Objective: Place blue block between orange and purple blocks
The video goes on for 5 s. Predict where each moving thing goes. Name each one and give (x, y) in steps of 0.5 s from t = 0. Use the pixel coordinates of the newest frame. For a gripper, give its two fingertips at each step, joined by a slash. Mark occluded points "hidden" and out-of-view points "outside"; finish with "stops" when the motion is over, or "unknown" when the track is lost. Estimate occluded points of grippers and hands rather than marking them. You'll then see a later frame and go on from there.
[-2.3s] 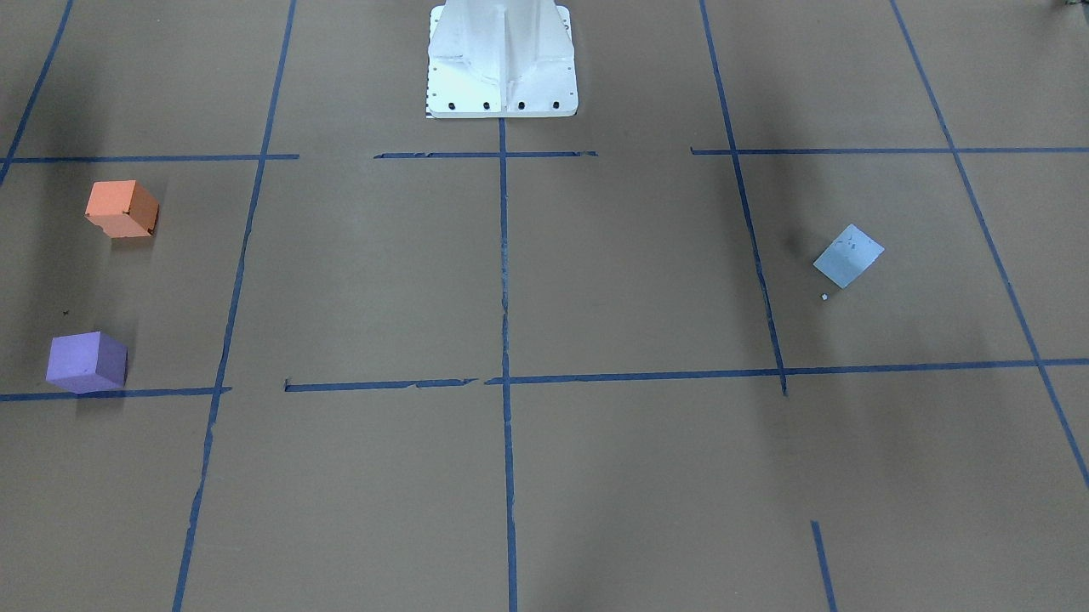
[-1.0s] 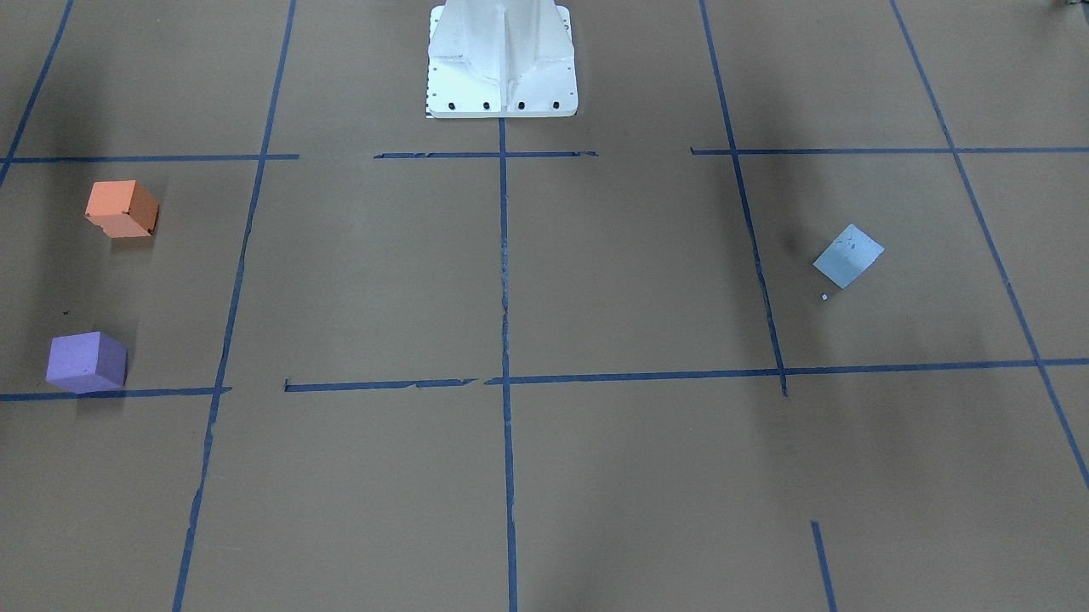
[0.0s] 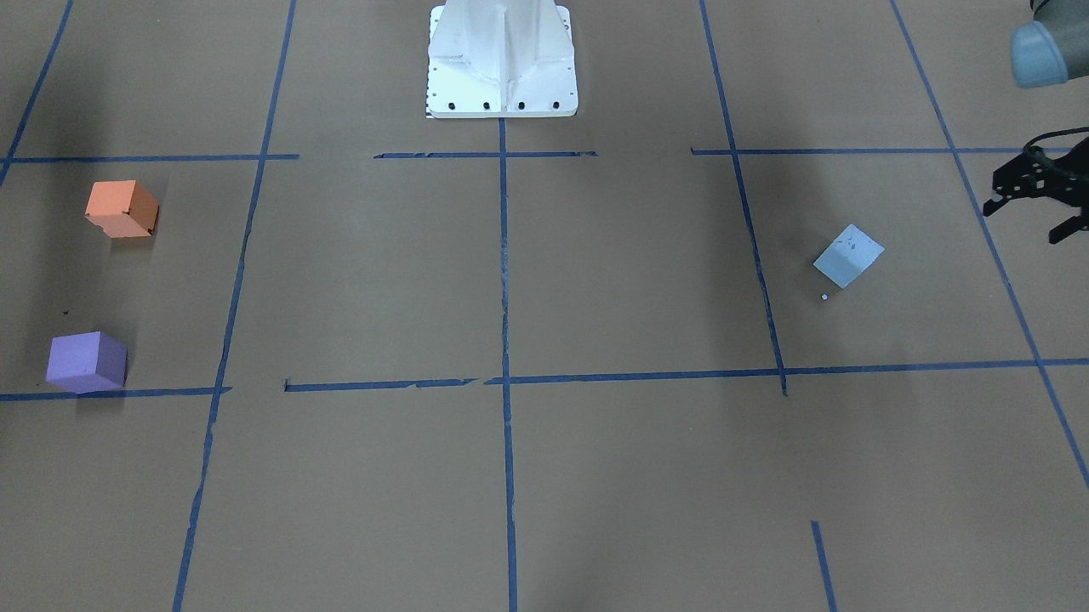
light blue block: (847, 255) (847, 255) (847, 255) (847, 255) (811, 257) (748, 261) (668, 264) (547, 267) (494, 269) stops
robot's left gripper: (1053, 239)/(992, 214) (929, 267)/(877, 231) (871, 272)/(824, 237) (864, 270)/(818, 236) (854, 267)/(824, 246) (734, 265)/(704, 252) (573, 251)/(542, 245) (521, 266)/(490, 263) (517, 267)/(477, 264) (560, 263)/(496, 257) (709, 244)/(643, 234)
robot's right gripper: outside outside outside outside outside outside outside outside outside (153, 216)/(99, 221) (379, 210)/(325, 211)

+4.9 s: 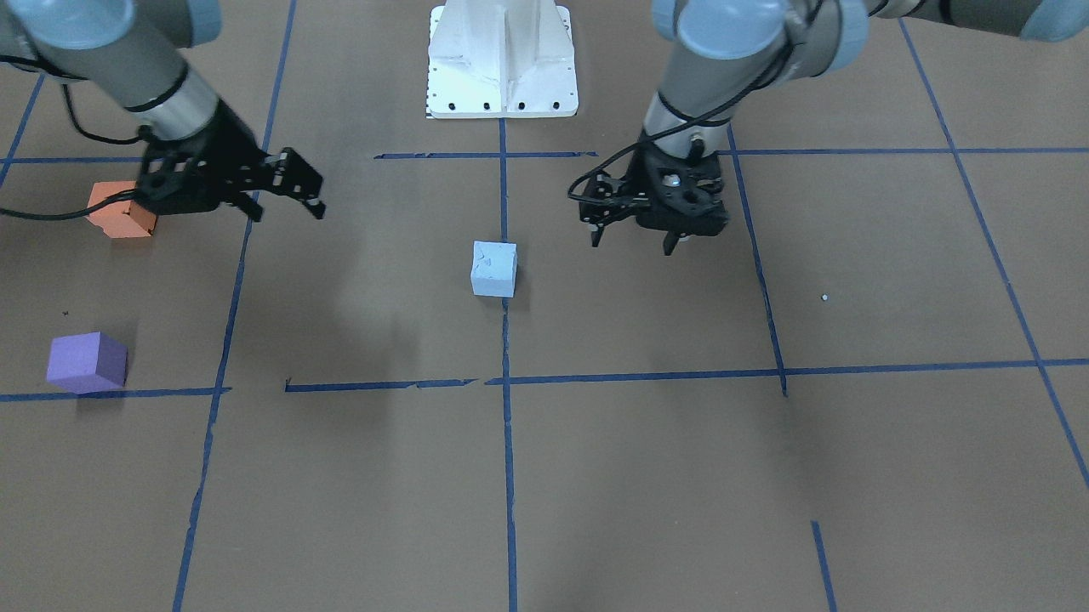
light blue block: (493, 269) (493, 269) (493, 269) (493, 269) (488, 269) (334, 262) (121, 253) (116, 257) (111, 262) stops
robot's left gripper: (664, 249)/(598, 240) (794, 232)/(727, 218) (807, 231)/(740, 216) (808, 230)/(741, 216) (807, 230)/(740, 216) (807, 229)/(741, 215) (808, 230)/(741, 216) (810, 230)/(743, 217) (816, 231)/(750, 219) (885, 237)/(816, 223) (977, 233)/(905, 217)
robot's right gripper: (322, 217)/(269, 220) (479, 227)/(421, 220) (529, 267)/(471, 256) (535, 281)/(479, 272) (520, 284)/(485, 279) (394, 270)/(361, 268) (173, 265)/(137, 266) (130, 262)/(94, 260) (147, 269)/(112, 268) (153, 276)/(118, 275) (163, 273)/(101, 272)

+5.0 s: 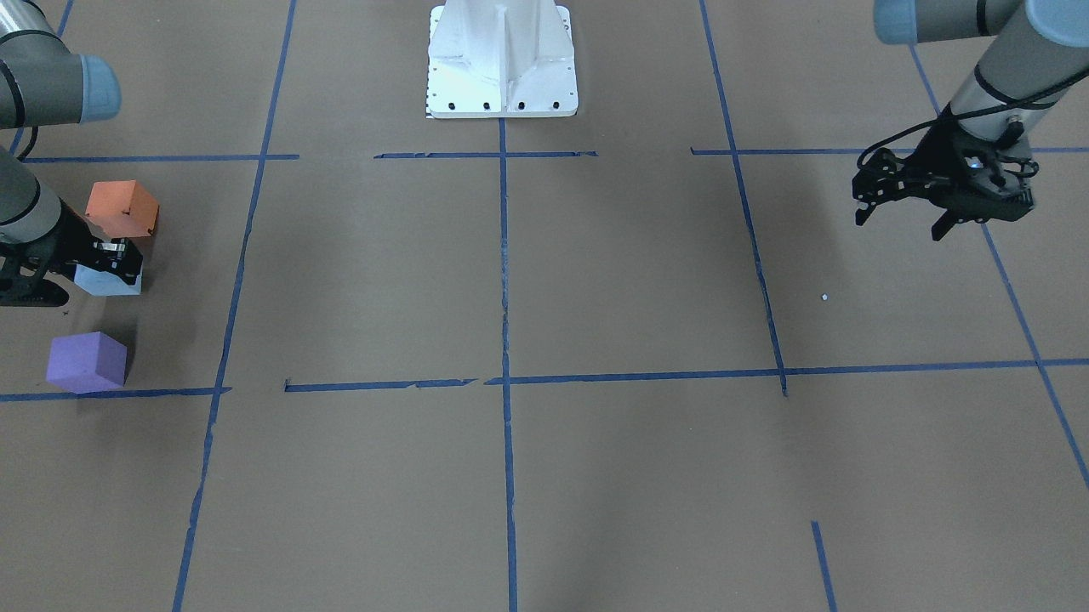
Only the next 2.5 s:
robot's left gripper: (977, 233)/(905, 217) (1067, 224)/(992, 204) outside/(1084, 206) outside outside outside
robot's right gripper: (163, 273)/(101, 272) (102, 248)/(36, 246) outside outside outside outside

